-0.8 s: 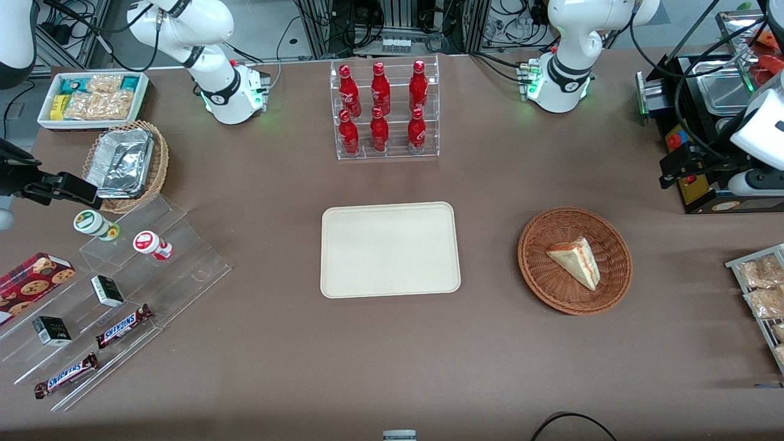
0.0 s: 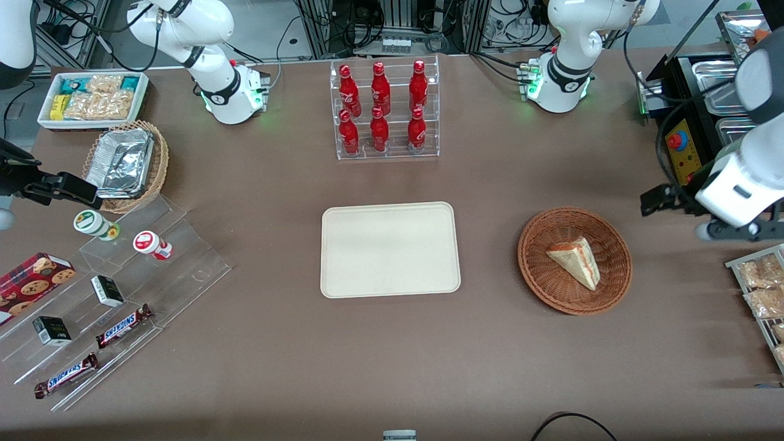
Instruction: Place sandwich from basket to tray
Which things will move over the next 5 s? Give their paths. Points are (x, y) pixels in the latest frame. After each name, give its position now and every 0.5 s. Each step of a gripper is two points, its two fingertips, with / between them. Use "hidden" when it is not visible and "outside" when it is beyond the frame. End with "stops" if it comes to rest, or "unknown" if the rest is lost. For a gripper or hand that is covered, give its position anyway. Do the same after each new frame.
triangular sandwich: (577, 261) (577, 261) (577, 261) (577, 261) (577, 261) (577, 262) (581, 257) (560, 249) (492, 250) (449, 247) (407, 245)
gripper: (645, 212)/(693, 211) (615, 243)/(654, 232) (589, 247)/(619, 228) (577, 249)/(604, 231) (570, 259)/(595, 241) (568, 260)/(586, 247) (576, 256)/(584, 250) (557, 236)/(563, 234) (484, 232)/(490, 231) (419, 232)/(425, 232) (394, 233)/(400, 234)

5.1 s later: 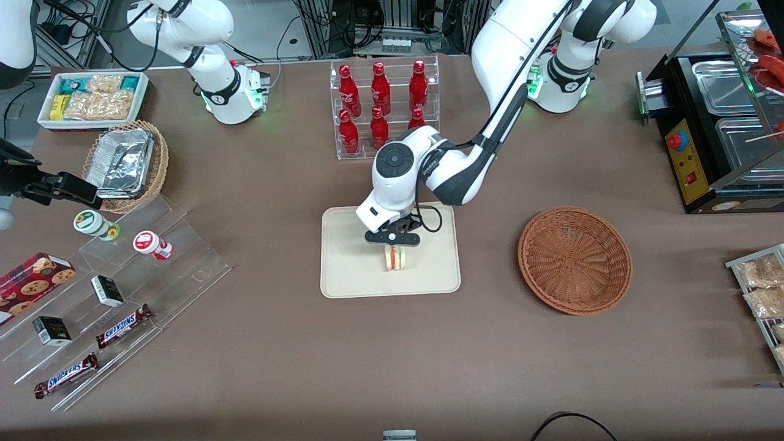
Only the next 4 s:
gripper: (393, 233)/(398, 233) (389, 234)/(395, 234) (383, 234)/(398, 235) (374, 233)/(410, 233) (429, 238)/(469, 231) (520, 229)/(566, 221) (623, 195)/(674, 190) (670, 178)/(722, 177) (652, 177)/(705, 179)

